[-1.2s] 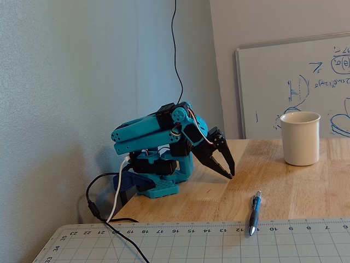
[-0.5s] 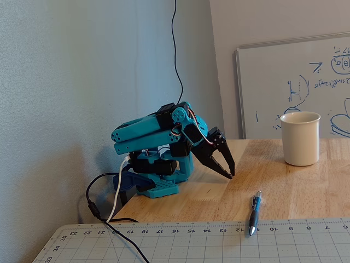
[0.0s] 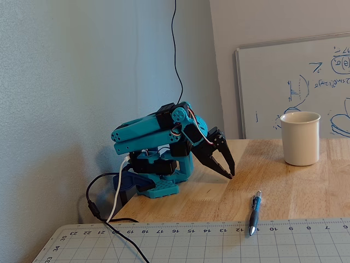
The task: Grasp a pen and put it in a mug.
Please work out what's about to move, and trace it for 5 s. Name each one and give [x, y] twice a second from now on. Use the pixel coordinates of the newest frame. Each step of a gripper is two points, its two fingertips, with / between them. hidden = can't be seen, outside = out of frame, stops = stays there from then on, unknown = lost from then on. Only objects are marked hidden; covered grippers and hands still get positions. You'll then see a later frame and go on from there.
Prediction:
blue and black pen: [255, 214] [255, 214] [255, 214] [255, 214] [255, 214] [253, 214] [249, 213] [242, 212] [291, 146] [319, 67] [307, 71]
black robot gripper: [231, 178]/[234, 175] [232, 171]/[235, 167] [238, 175]/[251, 168] [245, 185]/[267, 178] [252, 209]/[276, 206] [243, 214]/[267, 215] [237, 214]/[256, 216] [239, 212]/[248, 212] [289, 150]/[297, 146] [320, 70]/[322, 68] [309, 74]/[311, 75]

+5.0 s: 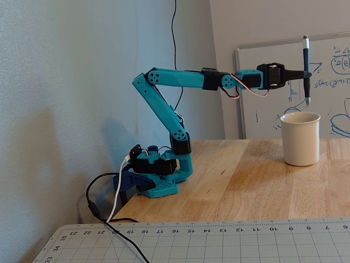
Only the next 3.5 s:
blue and black pen: [307, 71] [293, 102] [297, 120] [299, 131] stops
black robot gripper: [309, 74]/[311, 75] [295, 103]/[297, 104] [292, 105]/[297, 103] [277, 119]/[283, 115] [245, 148]/[247, 145] [236, 164]/[238, 161] [231, 173]/[234, 171] [230, 175]/[233, 173]

